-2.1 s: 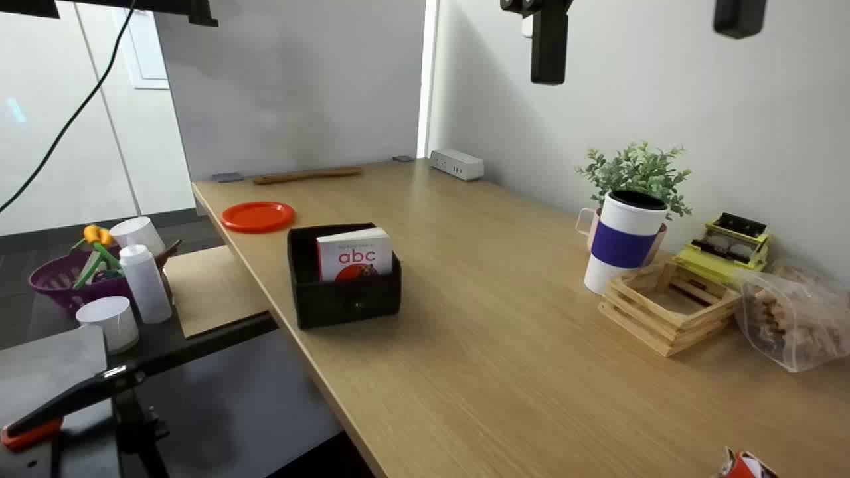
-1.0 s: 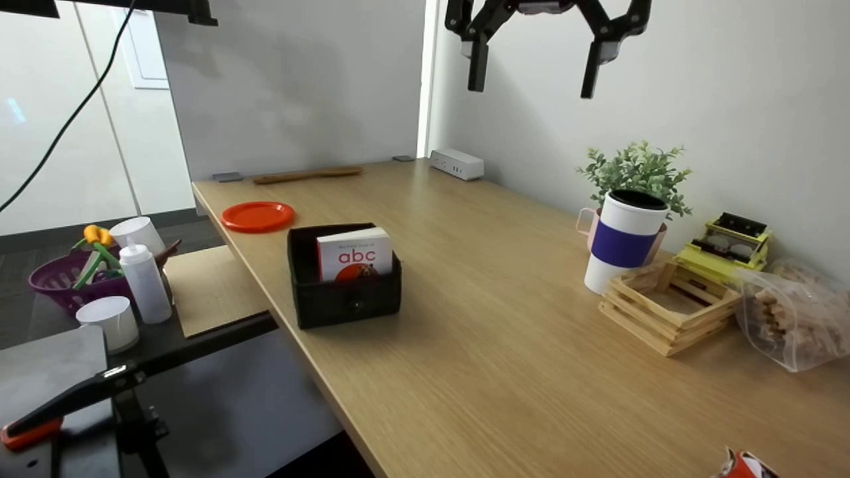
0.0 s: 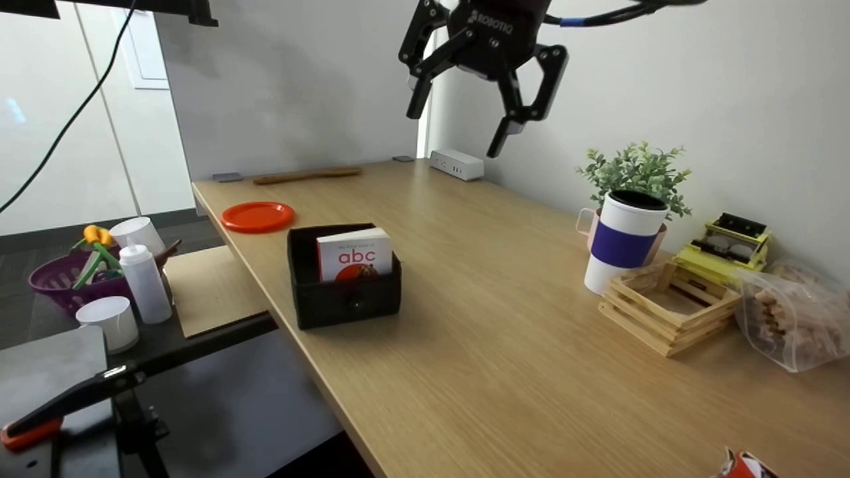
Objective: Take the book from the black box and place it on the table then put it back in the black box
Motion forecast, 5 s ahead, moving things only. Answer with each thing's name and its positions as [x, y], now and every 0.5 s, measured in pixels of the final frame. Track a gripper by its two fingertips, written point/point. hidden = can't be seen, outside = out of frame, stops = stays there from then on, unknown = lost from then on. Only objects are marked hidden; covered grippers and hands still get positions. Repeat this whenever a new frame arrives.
gripper: [490, 155]/[417, 120] [410, 183]/[366, 133] [407, 182]/[367, 133] [368, 180]/[357, 143] [359, 198]/[368, 169] [354, 210]/[375, 188] [336, 206]/[344, 177] [329, 232]/[335, 201] [362, 260]/[362, 227] [368, 260]/[367, 241] [372, 253]/[372, 248]

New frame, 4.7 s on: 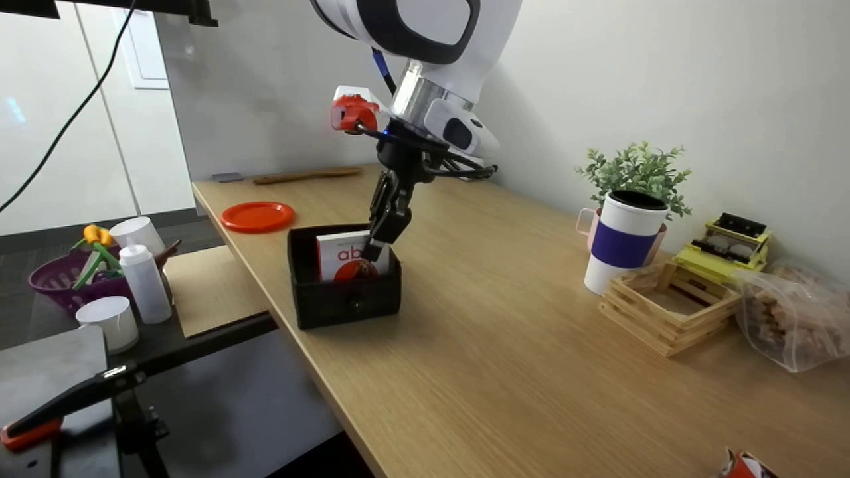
white abc book: [355, 267] [355, 248] [349, 213] [343, 177] [361, 184] [355, 232] [349, 298] [378, 311] [418, 291] [438, 287] [443, 293]
gripper: [368, 257]/[367, 247] [374, 248]/[374, 243] [366, 206]/[366, 201] [354, 147]/[355, 143] [385, 148]/[388, 143] [374, 217]/[376, 210] [355, 306]/[353, 298] [413, 267]/[409, 260] [445, 255]/[441, 250] [458, 281]/[454, 275] [463, 286]/[459, 280]

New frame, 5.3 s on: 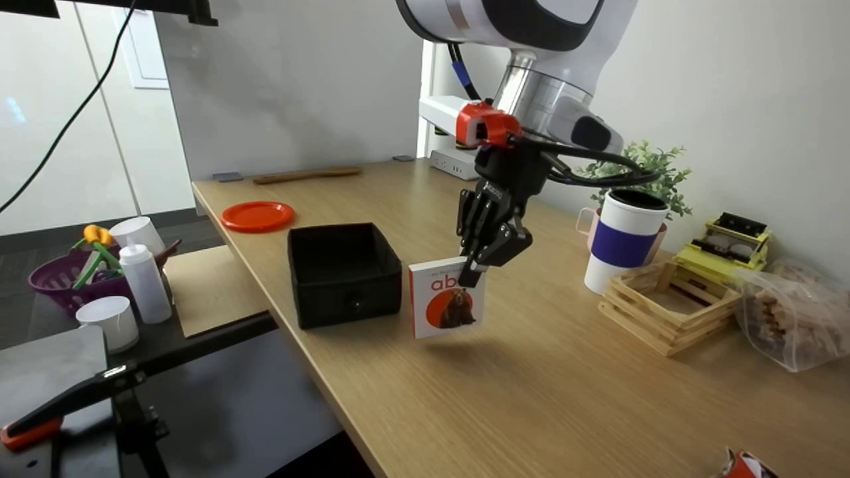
white abc book: [446, 296] [452, 308] [452, 308] [452, 308] [451, 307] [449, 306] [445, 292] [438, 272] [429, 238] [415, 221] [386, 212]
gripper: [464, 285]/[460, 279] [468, 288]/[458, 273] [480, 291]/[455, 256] [481, 289]/[455, 251] [477, 294]/[453, 255] [472, 294]/[455, 267] [464, 287]/[460, 280] [459, 266]/[456, 261] [451, 224]/[449, 220] [435, 203]/[434, 199] [407, 193]/[405, 190]

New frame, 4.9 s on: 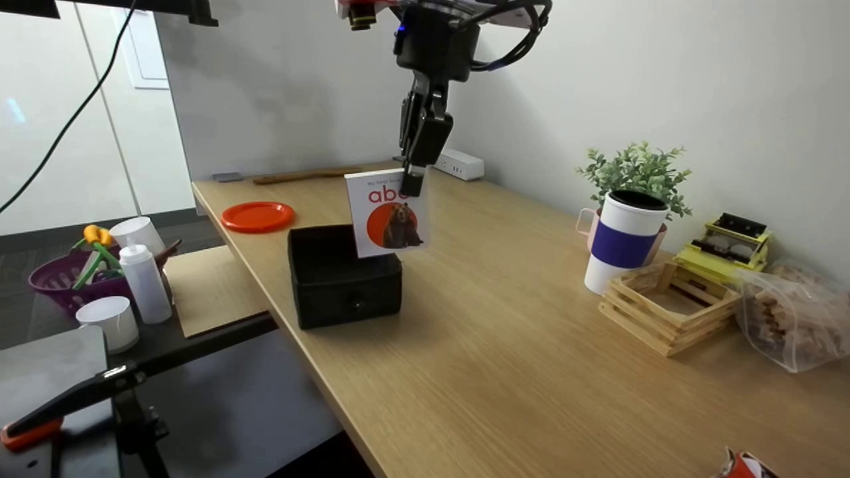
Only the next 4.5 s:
white abc book: [388, 212] [371, 209] [352, 219] [347, 231] [356, 246] [362, 256] stops
gripper: [410, 194]/[408, 190] [391, 192]/[389, 188] [372, 204]/[370, 200] [366, 216]/[364, 212] [377, 234]/[375, 229] [384, 244]/[381, 239] [390, 249]/[380, 228] [393, 236]/[378, 205] [377, 209]/[368, 180] [351, 191]/[350, 163]

